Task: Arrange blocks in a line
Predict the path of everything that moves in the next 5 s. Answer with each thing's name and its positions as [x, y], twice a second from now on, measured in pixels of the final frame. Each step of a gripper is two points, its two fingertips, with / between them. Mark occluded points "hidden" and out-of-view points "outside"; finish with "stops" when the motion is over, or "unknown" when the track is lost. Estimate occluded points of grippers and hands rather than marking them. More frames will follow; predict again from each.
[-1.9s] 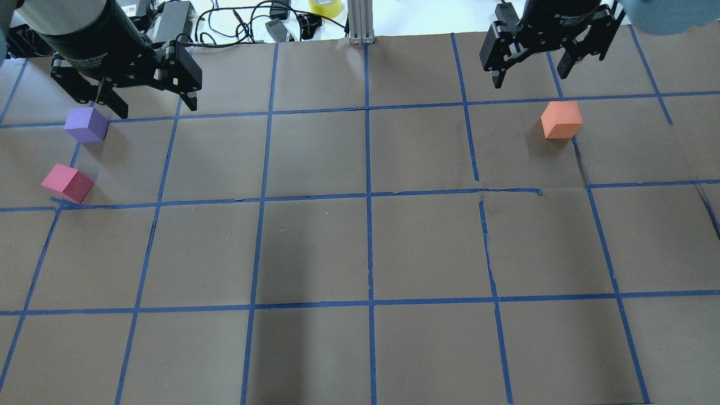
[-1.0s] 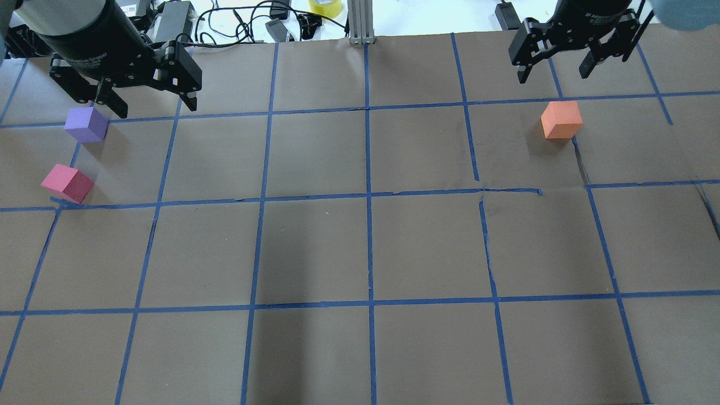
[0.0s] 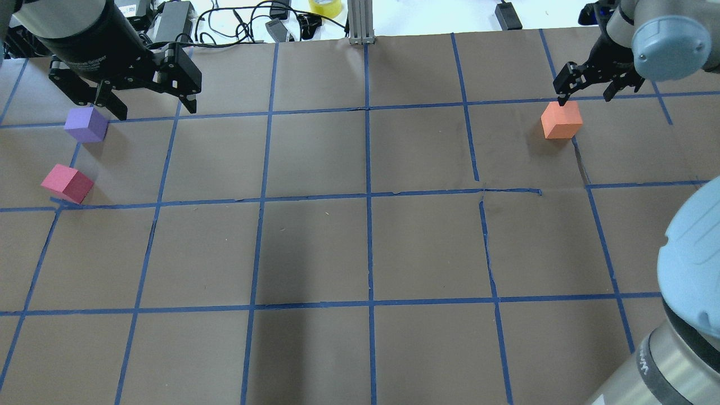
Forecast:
orange block: [561, 119] [561, 119] [561, 119] [560, 112] [494, 119] [403, 131] [349, 148] [334, 156] [330, 160] stops
robot's left gripper: [130, 116]/[193, 108] [129, 117]/[192, 109] [127, 116]/[190, 108] [125, 115]/[189, 108] [121, 111]/[184, 103] [120, 108]/[183, 103] [115, 111]/[177, 104] [113, 117]/[175, 109] [115, 118]/[176, 110] [113, 118]/[175, 111] [125, 121]/[184, 114]
robot's right gripper: [562, 100]/[605, 96] [546, 119]/[583, 116] [544, 126]/[578, 124] [549, 120]/[572, 119] [502, 103]/[527, 101] [389, 128]/[415, 127] [331, 155]/[356, 154] [324, 159]/[348, 159] [321, 167]/[345, 166] [313, 160]/[349, 160] [339, 132]/[381, 134]

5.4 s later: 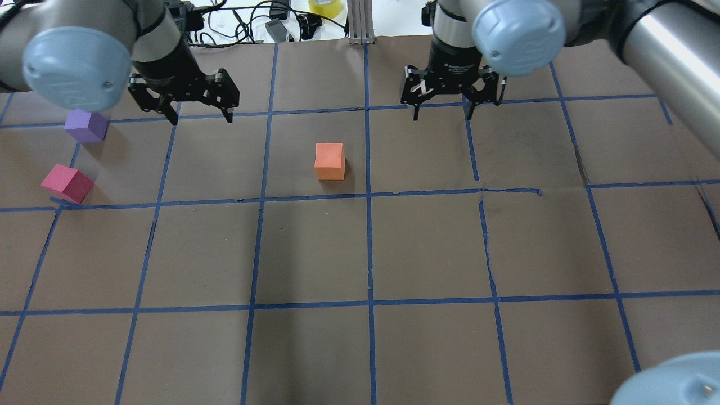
orange block: [330, 161] [330, 161] [330, 161] [330, 161] [330, 161] [320, 154] [261, 146] [165, 141] [70, 135] [60, 136] [68, 139]
robot's left gripper: [181, 122]/[230, 119] [267, 132]/[309, 126] [304, 139]/[342, 133] [314, 153]/[351, 149] [315, 162]/[351, 161] [320, 159]/[342, 158] [253, 138]/[275, 133] [128, 136]/[151, 132] [58, 139]/[82, 137] [59, 142]/[82, 139] [68, 143]/[90, 141]
robot's right gripper: [419, 116]/[468, 115] [486, 109]/[545, 104] [516, 117]/[581, 107] [512, 119]/[577, 109] [513, 116]/[579, 107] stops

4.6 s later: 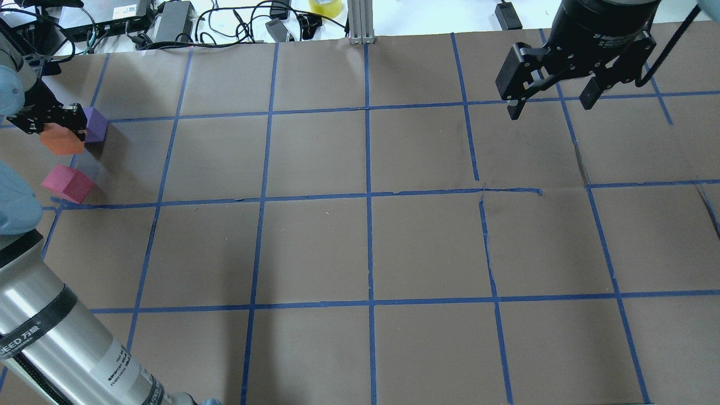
orange block: [62, 137] [70, 140] [78, 144] stops
robot's left gripper: [61, 142]/[84, 140] [71, 145]/[93, 142] [79, 150]/[100, 148] [82, 152]/[103, 151] [80, 150]/[101, 149] [80, 151]/[101, 150] [65, 150]/[101, 148] [42, 145]/[82, 142] [42, 115]/[93, 110] [104, 79]/[163, 71] [177, 92]/[239, 87]

